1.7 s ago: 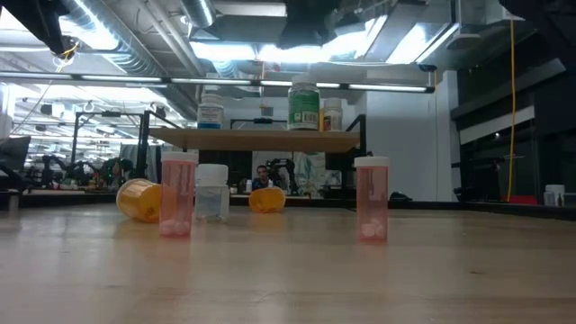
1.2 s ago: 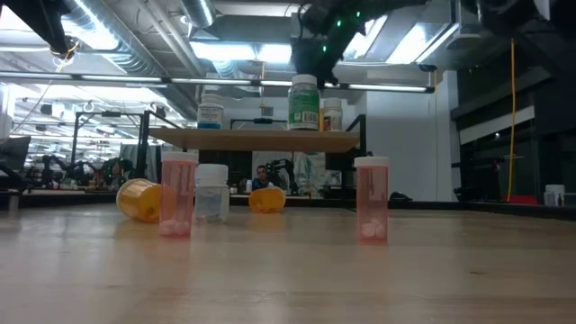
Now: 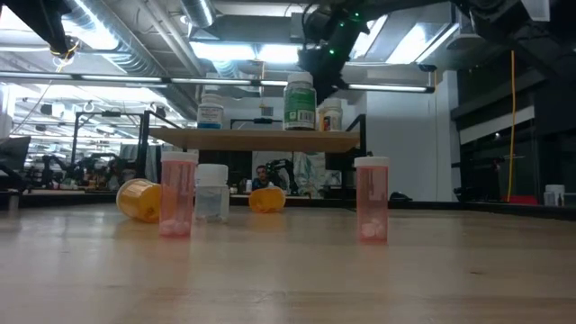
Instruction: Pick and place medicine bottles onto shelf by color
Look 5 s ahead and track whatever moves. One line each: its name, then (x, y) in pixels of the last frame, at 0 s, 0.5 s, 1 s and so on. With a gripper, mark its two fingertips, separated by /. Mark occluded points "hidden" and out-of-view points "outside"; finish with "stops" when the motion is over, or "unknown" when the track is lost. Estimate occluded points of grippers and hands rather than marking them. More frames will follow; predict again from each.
small pink pill bottle: hidden hidden hidden hidden hidden (347, 115) (353, 98) (355, 77) (329, 85) hidden hidden
robot's left gripper: (64, 50)/(48, 37) (65, 49)/(49, 35) (65, 49)/(49, 35) (65, 49)/(50, 35) (64, 49)/(50, 35) (64, 50)/(52, 35) (68, 49)/(56, 35) (71, 49)/(60, 35) (72, 49)/(61, 35) stops
robot's right gripper: (306, 110)/(310, 111) (311, 113)/(315, 115) (295, 104)/(299, 107) (316, 110)/(320, 111) (329, 108)/(333, 110) (333, 106)/(336, 109) (357, 77)/(359, 81) (355, 62)/(358, 66) (325, 84)/(329, 87) (321, 113)/(325, 116) (323, 114)/(326, 117)

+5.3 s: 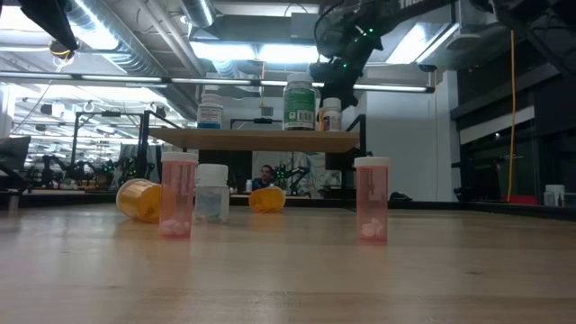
robot's right gripper: (318, 123)/(321, 125) (317, 121)/(320, 123) (310, 118)/(313, 119) (309, 118)/(312, 119) (308, 118)/(313, 120) (327, 79)/(333, 83) (337, 53)/(341, 64) (288, 92)/(295, 96) (282, 96)/(289, 98) (311, 84)/(318, 83) (303, 102)/(310, 102)

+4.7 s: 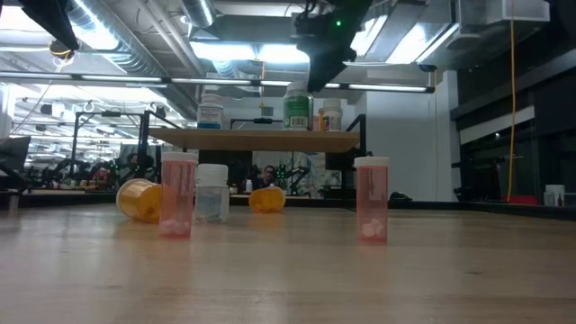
green-labelled supplement bottle: (298, 107) (286, 109) (277, 111) stops
robot's right gripper: (309, 94)/(316, 93) (293, 100)/(301, 99) (286, 104)/(294, 104) (333, 35)/(336, 51) (379, 76)/(370, 100) (365, 116)/(356, 131) (360, 118)/(353, 136) (372, 163)/(356, 171) (363, 169)/(350, 171) (373, 192)/(358, 189) (366, 192)/(355, 191)

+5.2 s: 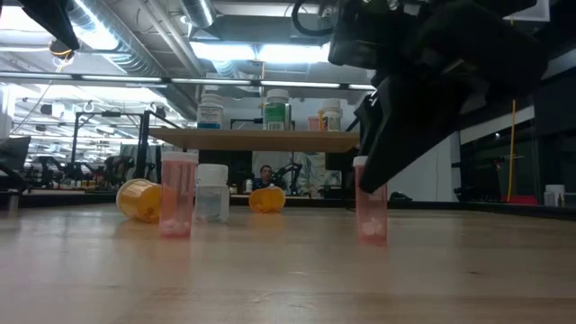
pink pill bottle with white cap: (371, 200) (321, 134) (290, 93) (301, 116) stops
robot's right gripper: (363, 192)/(356, 191) (286, 101)/(287, 102) (283, 83)/(286, 85) (294, 109)/(297, 111) (290, 114)/(295, 116) (277, 94)/(284, 98) (246, 20)/(244, 39) (212, 112)/(215, 121) (200, 127)/(202, 133) (199, 128)/(204, 135) (202, 152)/(210, 156)

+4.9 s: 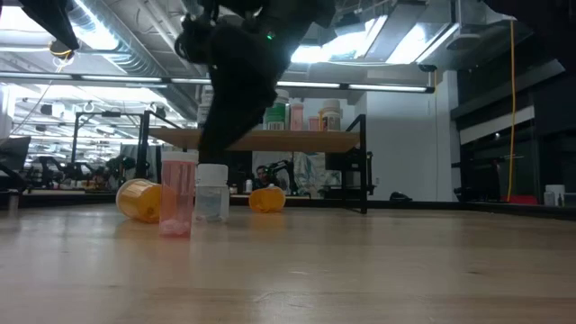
clear bottle with white cap: (212, 193) (212, 193) (218, 159) (239, 92) (258, 84) (265, 115) (265, 115) (265, 115) (265, 115) (265, 115) hidden
robot's right gripper: (203, 152)/(211, 158) (202, 181)/(211, 180) (210, 177)/(215, 178) (255, 81)/(258, 82) (259, 86)/(263, 88) (264, 109)/(267, 111) (260, 106)/(270, 109) (255, 34)/(259, 58) (221, 56)/(229, 99) (144, 60)/(174, 86) (144, 149)/(178, 154)

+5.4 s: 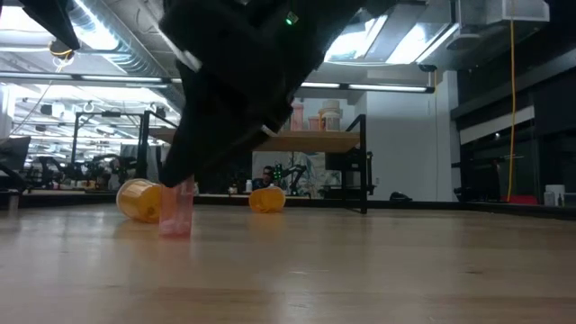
pink pill bottle with white cap: (177, 194) (179, 182) (186, 159) (219, 96) (242, 105) (242, 115) stops
robot's left gripper: (77, 46)/(67, 33) (77, 46)/(67, 33) (77, 46)/(67, 33) (80, 46)/(71, 33) (86, 45)/(79, 32) (89, 44)/(82, 32) (89, 44)/(82, 32) (88, 44)/(82, 32) (85, 45)/(79, 31) (87, 44)/(79, 31) (76, 54)/(48, 34)
robot's right gripper: (164, 180)/(193, 178) (167, 184)/(184, 184) (171, 141)/(182, 144) (209, 59)/(216, 62) (239, 94)/(244, 97) (235, 111)/(241, 114) (234, 108)/(242, 112) (239, 63)/(248, 70) (222, 40)/(228, 56) (154, 87)/(174, 104) (193, 136)/(211, 148)

